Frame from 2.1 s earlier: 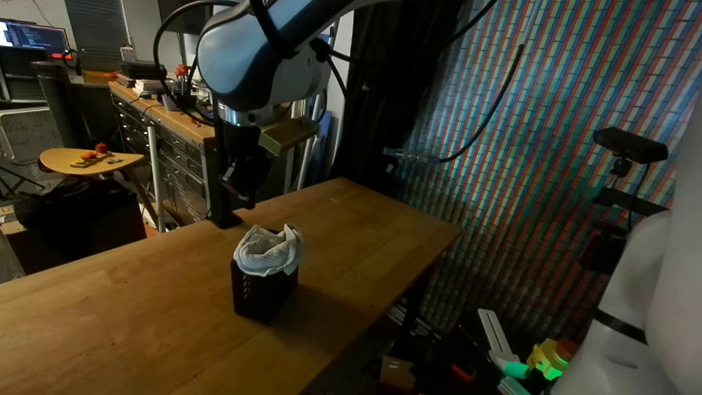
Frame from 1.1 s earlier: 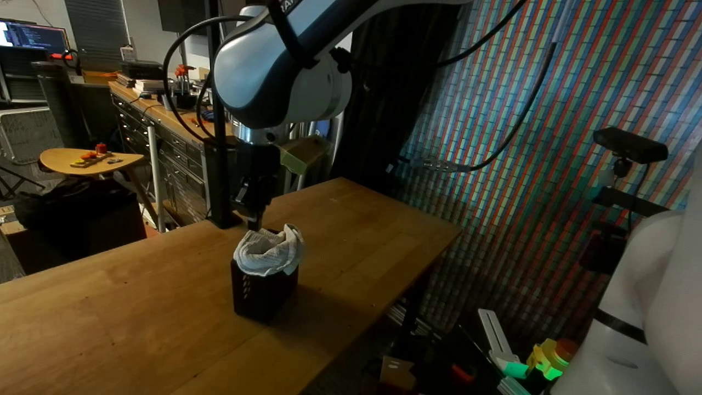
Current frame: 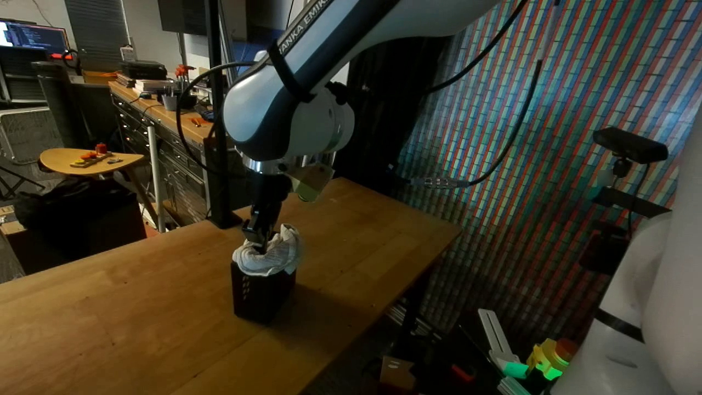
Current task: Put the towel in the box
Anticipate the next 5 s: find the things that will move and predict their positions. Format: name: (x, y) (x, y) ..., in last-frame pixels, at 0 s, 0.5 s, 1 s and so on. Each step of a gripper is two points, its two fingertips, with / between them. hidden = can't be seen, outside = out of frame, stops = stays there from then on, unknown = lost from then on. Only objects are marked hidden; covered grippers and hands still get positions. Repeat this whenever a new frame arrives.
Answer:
white towel: (268, 255) (256, 266) (249, 274) (246, 279) stops
black perforated box: (263, 282) (250, 295) (243, 303) (241, 307) stops
gripper: (261, 253)/(260, 254) (248, 279)/(247, 280) (238, 298)/(237, 300) (235, 304)/(234, 306) (234, 283)/(233, 284) (251, 241)/(250, 242) (263, 252)/(256, 256) (270, 257)/(252, 265) (274, 267)/(257, 275) (269, 271)/(264, 273) (262, 264)/(259, 265)

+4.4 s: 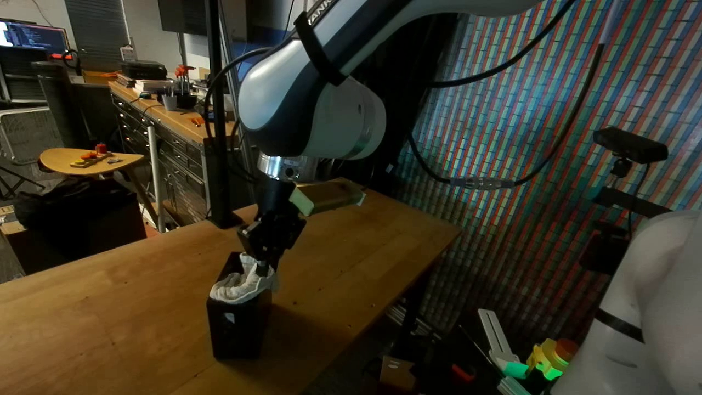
gripper: (271, 270)/(262, 275) (263, 266)/(261, 267) (257, 253)/(254, 255) (242, 241)/(240, 243) (234, 241)/(232, 243) (239, 241)/(238, 243) (246, 248)/(245, 250) (253, 259)/(252, 261) (253, 266)/(252, 268) (250, 276)/(249, 278) (244, 282)/(243, 283)

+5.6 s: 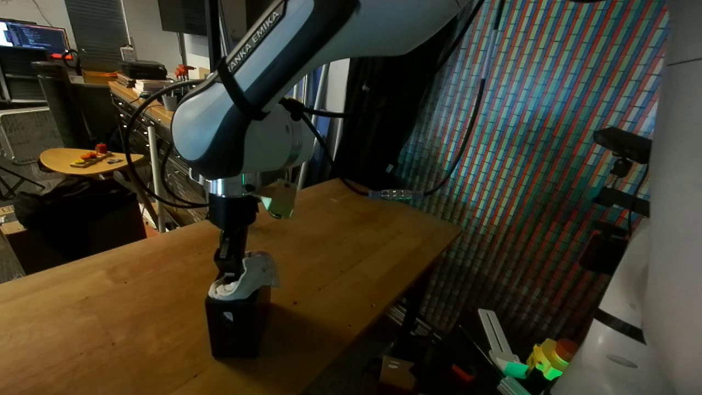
white towel: (245, 279) (240, 278) (238, 277) (238, 276) (237, 276) (239, 276) (241, 276) (244, 276) (242, 270) (239, 269) (230, 273)
gripper: (234, 283)/(233, 285) (227, 280)/(226, 283) (244, 238)/(241, 241) (272, 248)/(262, 252) (274, 266)/(249, 271) (260, 271)/(248, 273) (260, 268)/(256, 269) (266, 265)/(263, 266) (261, 248)/(258, 249) (250, 245)/(248, 247) (231, 249)/(229, 251)

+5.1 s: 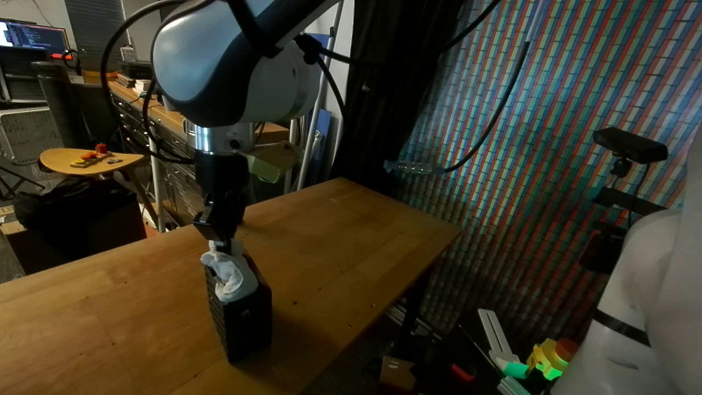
white towel: (229, 273) (225, 277) (223, 280) (225, 282) (226, 283) (230, 285) (236, 288) (240, 290) stops
gripper: (228, 252)/(226, 254) (217, 264)/(216, 266) (222, 275)/(222, 277) (224, 279)/(225, 281) (224, 283)/(225, 285) (227, 286)/(228, 288) (237, 296)/(238, 298) (243, 302)/(244, 304) (243, 299)/(245, 302) (240, 273)/(244, 290) (243, 252)/(244, 272)

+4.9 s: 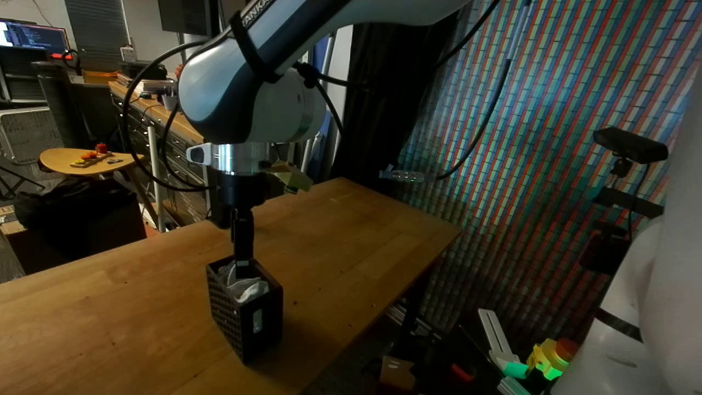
gripper: (242, 253)/(244, 276) (244, 257)/(244, 269) (249, 271)/(249, 271) (253, 277)/(253, 278) (253, 276)/(253, 277) (258, 277)/(258, 278) (257, 278)/(257, 279) (257, 280)/(257, 281) (251, 294)/(251, 295) (245, 300)/(245, 301) (237, 302)/(237, 302)

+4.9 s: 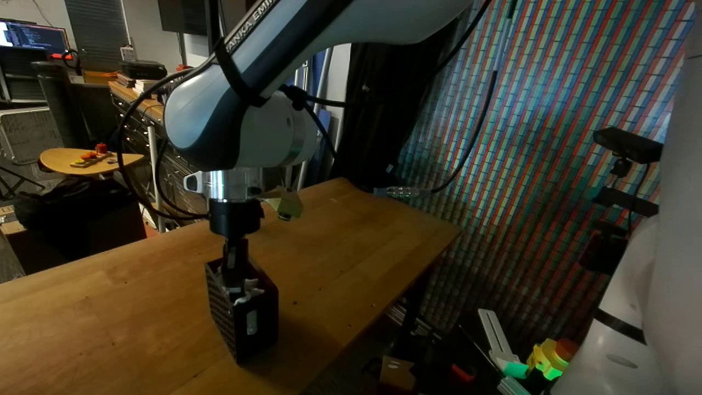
white towel: (241, 293) (239, 295) (239, 297) (243, 297) (251, 293) (256, 290) (260, 285) stops
black perforated box: (242, 308) (239, 308) (239, 308) (243, 306) (251, 300) (257, 298) (261, 296) stops
gripper: (239, 301)/(238, 302) (234, 303)/(234, 304) (235, 307)/(235, 308) (240, 307)/(240, 308) (251, 310)/(251, 311) (257, 313)/(258, 314) (261, 301)/(261, 302) (247, 255)/(247, 256) (241, 249)/(241, 249) (249, 251)/(250, 252) (248, 264)/(249, 264)

